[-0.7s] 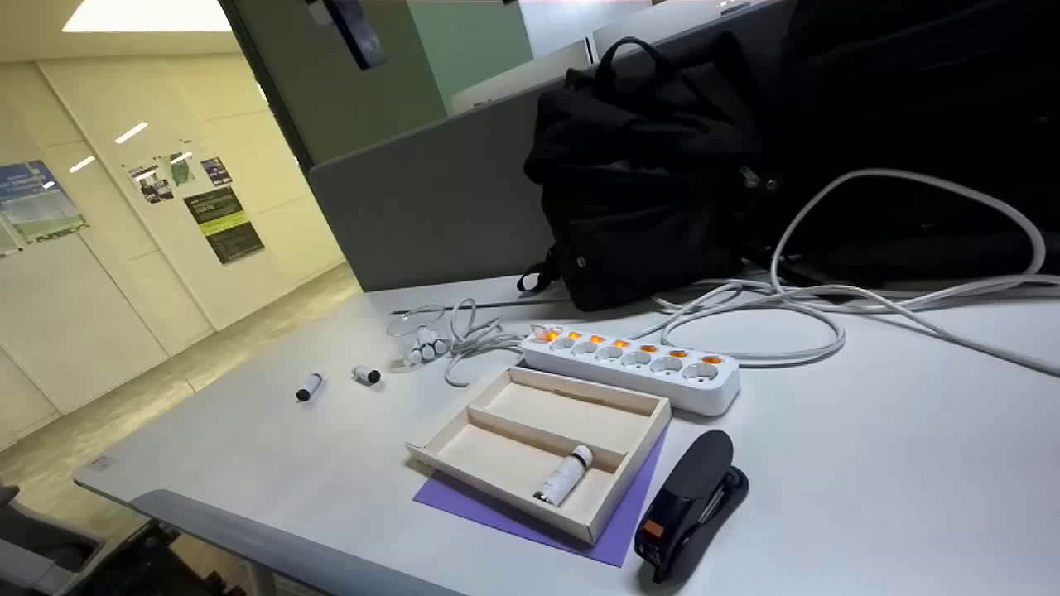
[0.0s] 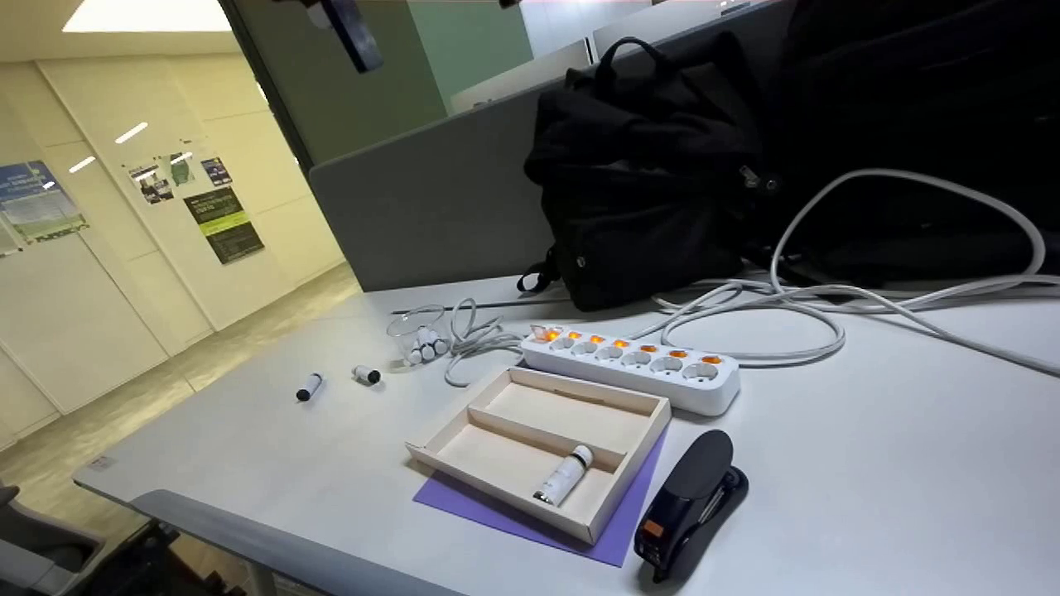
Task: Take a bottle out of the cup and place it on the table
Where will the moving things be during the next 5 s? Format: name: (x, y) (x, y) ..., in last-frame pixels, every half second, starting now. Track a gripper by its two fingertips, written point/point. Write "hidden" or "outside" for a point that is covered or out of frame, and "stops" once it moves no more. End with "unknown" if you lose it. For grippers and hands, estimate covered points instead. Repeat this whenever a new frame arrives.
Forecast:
gripper: outside/(379, 58) (413, 208)/(315, 226) (384, 286)/(312, 307) (447, 318)/(391, 344) (446, 316)/(391, 343) (449, 270)/(398, 297) (422, 254)/(377, 277) (422, 282)/(391, 297) (418, 311)/(410, 315) (433, 332)/(421, 337) (428, 332)/(427, 332)

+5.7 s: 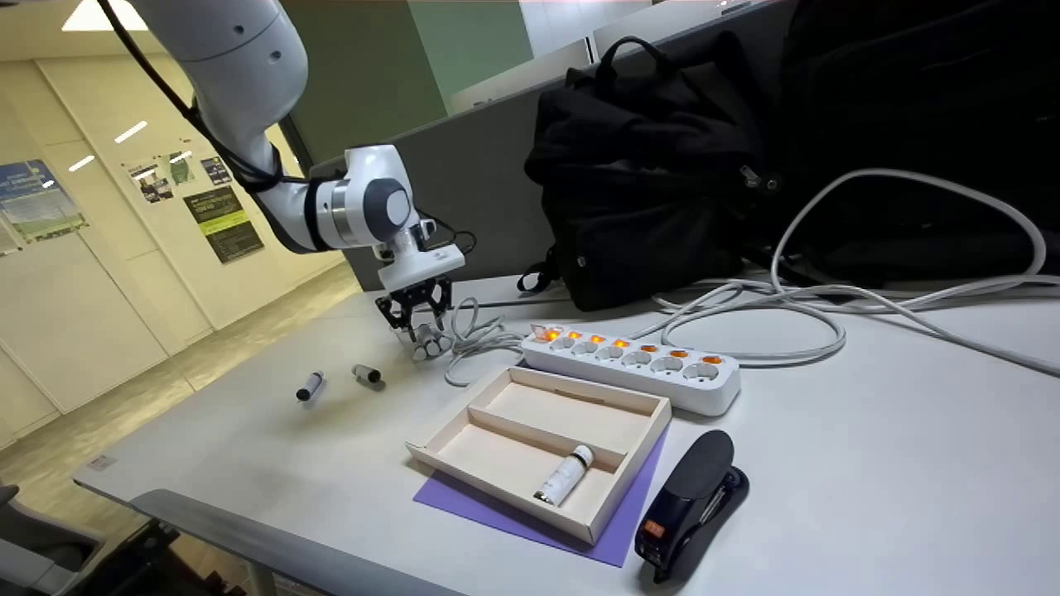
small white-capped bottle: (426, 338) (426, 339) (427, 335) (423, 340) (426, 338) (429, 336) (409, 290) (366, 286) (353, 329) (362, 375) (372, 394)
gripper: (440, 329)/(416, 339) (438, 330)/(419, 338) (432, 330)/(426, 333) (439, 331)/(413, 343) (439, 329)/(418, 338) (437, 329)/(425, 334) (420, 295)/(407, 300) (366, 272)/(352, 275) (359, 339)/(346, 345) (364, 371)/(352, 380) (377, 387)/(365, 397)

